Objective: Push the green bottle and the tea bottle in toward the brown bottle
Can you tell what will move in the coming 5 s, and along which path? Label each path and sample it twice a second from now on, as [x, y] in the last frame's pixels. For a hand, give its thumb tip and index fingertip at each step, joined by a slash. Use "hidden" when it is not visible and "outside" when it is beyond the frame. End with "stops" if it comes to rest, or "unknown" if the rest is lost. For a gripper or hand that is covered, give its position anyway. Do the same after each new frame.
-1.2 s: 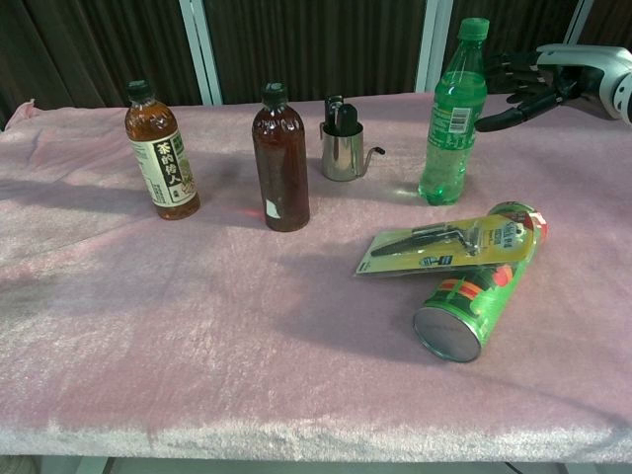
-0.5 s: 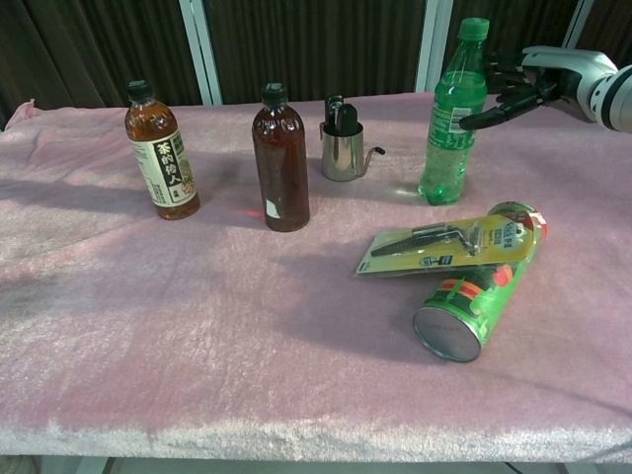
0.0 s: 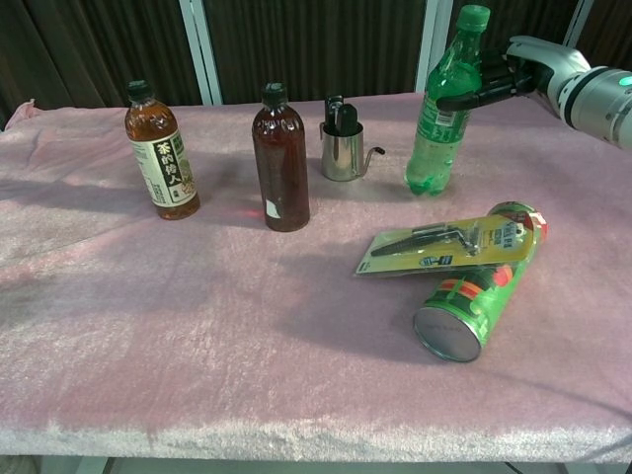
green soda bottle: [444, 108] [410, 101] [355, 118] [350, 128] [345, 133] [347, 130] [345, 129] [342, 131] stops
right robot hand: [440, 104]/[451, 65] [402, 93]/[411, 49] [342, 116]/[352, 72] [336, 125]/[346, 84] [334, 133]/[343, 87] [340, 130]/[347, 75] [343, 124]/[351, 60] [354, 122]/[362, 51] [425, 110]/[433, 23] outside outside

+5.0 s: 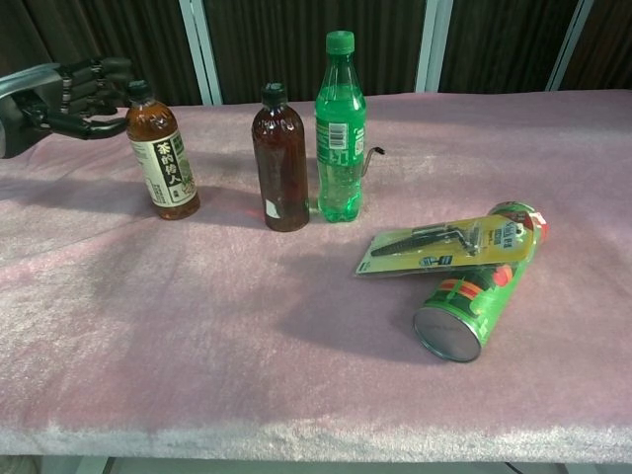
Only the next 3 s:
tea bottle with cream label: [161, 154] [163, 154] [165, 154] [182, 163] [210, 173] stops
left robot hand: [125, 122]/[129, 63] [159, 133]/[158, 87] [171, 142]/[175, 108] [189, 153]/[197, 118] [220, 165]/[228, 129] [226, 158]/[232, 126] [222, 161]/[222, 109]

